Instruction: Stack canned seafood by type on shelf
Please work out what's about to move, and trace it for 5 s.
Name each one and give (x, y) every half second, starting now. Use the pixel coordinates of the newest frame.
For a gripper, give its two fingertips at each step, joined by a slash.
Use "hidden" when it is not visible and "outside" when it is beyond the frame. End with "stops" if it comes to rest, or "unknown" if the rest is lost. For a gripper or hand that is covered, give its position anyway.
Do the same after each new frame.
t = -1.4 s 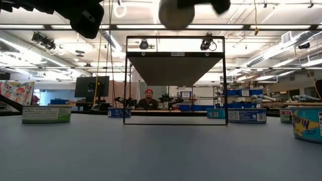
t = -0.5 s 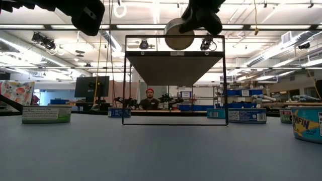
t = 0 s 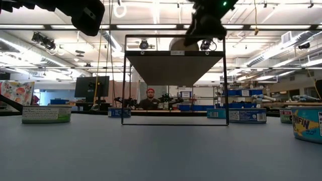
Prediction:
robot's left gripper: outside outside outside outside outside outside outside (84, 25)/(78, 21) (82, 26)/(77, 23) (90, 15)/(88, 13) (96, 11)/(95, 11)
robot's right gripper: (184, 46)/(183, 42) (184, 53)/(182, 47) (185, 56)/(183, 51) (186, 55)/(186, 54) (185, 60)/(185, 60) (184, 58)/(184, 58) (185, 53)/(185, 53) (184, 24)/(184, 24) (177, 16)/(177, 16) (190, 6)/(190, 6) (191, 12)/(191, 12)

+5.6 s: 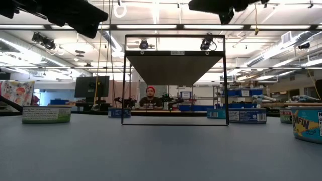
dark blue tuna can: (247, 116) (247, 116) (247, 116) (247, 116) (247, 116) (247, 116) (247, 116) (250, 116) (262, 117) (263, 118) (264, 120)
robot's left gripper: (105, 15)/(104, 15) (105, 15)/(105, 14) (105, 15)/(105, 14) (104, 20)/(103, 19) (99, 28)/(99, 27) (108, 50)/(107, 50) (108, 50)/(107, 50) (108, 50)/(108, 50) (108, 50)/(107, 50) (105, 50)/(105, 49) (91, 43)/(91, 43)
robot's right gripper: (189, 7)/(189, 7) (193, 9)/(193, 9) (195, 14)/(195, 15) (201, 25)/(201, 25) (235, 45)/(235, 45) (276, 75)/(276, 75) (273, 98)/(273, 98) (258, 110)/(258, 109) (290, 109)/(290, 109) (291, 102)/(291, 101) (302, 109)/(302, 109)

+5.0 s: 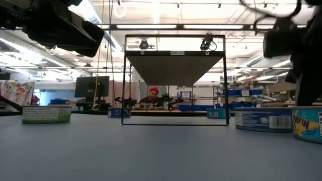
dark blue tuna can: (264, 120) (263, 120) (262, 120) (261, 120) (244, 120) (226, 121) (209, 121) (194, 122) (182, 122) stops
teal and yellow tuna can: (311, 125) (311, 125) (311, 125) (311, 125) (314, 125) (317, 125) stops
robot's left gripper: (91, 43)/(91, 43) (87, 46)/(87, 46) (82, 40)/(82, 40) (82, 30)/(82, 30) (85, 23)/(84, 23) (85, 24)/(84, 24) (94, 28)/(93, 28) (99, 29)/(98, 29) (120, 45)/(120, 45) (147, 55)/(145, 55) (162, 94)/(153, 99)
robot's right gripper: (302, 109)/(302, 109) (274, 107)/(274, 107) (265, 83)/(265, 83) (298, 124)/(297, 124) (268, 119)/(267, 119) (276, 109)/(276, 109) (235, 113)/(235, 113) (224, 110)/(224, 110) (208, 102)/(208, 102) (201, 95)/(201, 95) (225, 80)/(221, 80)

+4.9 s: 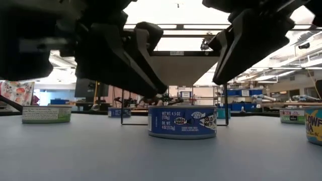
dark blue tuna can: (182, 122) (181, 122) (176, 122) (169, 118) (157, 102) (165, 95) (171, 89) (175, 88) (177, 87) (178, 80) (178, 70)
robot's left gripper: (161, 90)/(153, 94) (158, 101)/(148, 109) (159, 113)/(153, 118) (156, 110)/(156, 110) (153, 80)/(153, 80) (165, 67)/(165, 67) (173, 59)/(173, 59) (177, 60)/(177, 60) (179, 57)/(179, 57) (181, 50)/(180, 48) (141, 10)/outside
robot's right gripper: (221, 82)/(217, 83) (226, 75)/(222, 76) (221, 71)/(217, 72) (224, 74)/(219, 75) (227, 71)/(215, 71) (220, 62)/(206, 63) (220, 61)/(206, 55) (201, 89)/(193, 69) (190, 92)/(186, 72) (190, 79)/(187, 71) (191, 79)/(188, 71)

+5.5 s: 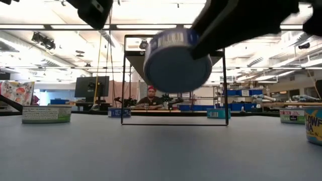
dark blue tuna can: (178, 61) (171, 38) (164, 14) (163, 6) (171, 21) (177, 41) (177, 49) hidden hidden hidden hidden
robot's right gripper: (195, 53)/(187, 46) (193, 3)/outside outside outside (178, 19)/(174, 16) (178, 40)/(176, 37) (175, 54)/(174, 52) (178, 65)/(177, 62) (175, 65)/(175, 61) (173, 59)/(173, 59) (170, 57)/(170, 57)

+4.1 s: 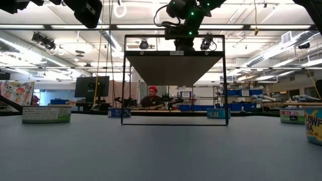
robot's left gripper: outside outside outside outside outside outside outside outside (129, 21)/(128, 16) (130, 53)/(130, 53) (135, 74)/(135, 74)
robot's right gripper: (175, 64)/(174, 61) (173, 59)/(173, 58) (169, 55)/(169, 54) (176, 63)/(176, 62) (176, 63)/(176, 63) (176, 57)/(176, 57) (177, 61)/(177, 61) (181, 65)/(181, 65) (181, 61)/(181, 61) (177, 48)/(177, 48) (175, 46)/(175, 46)

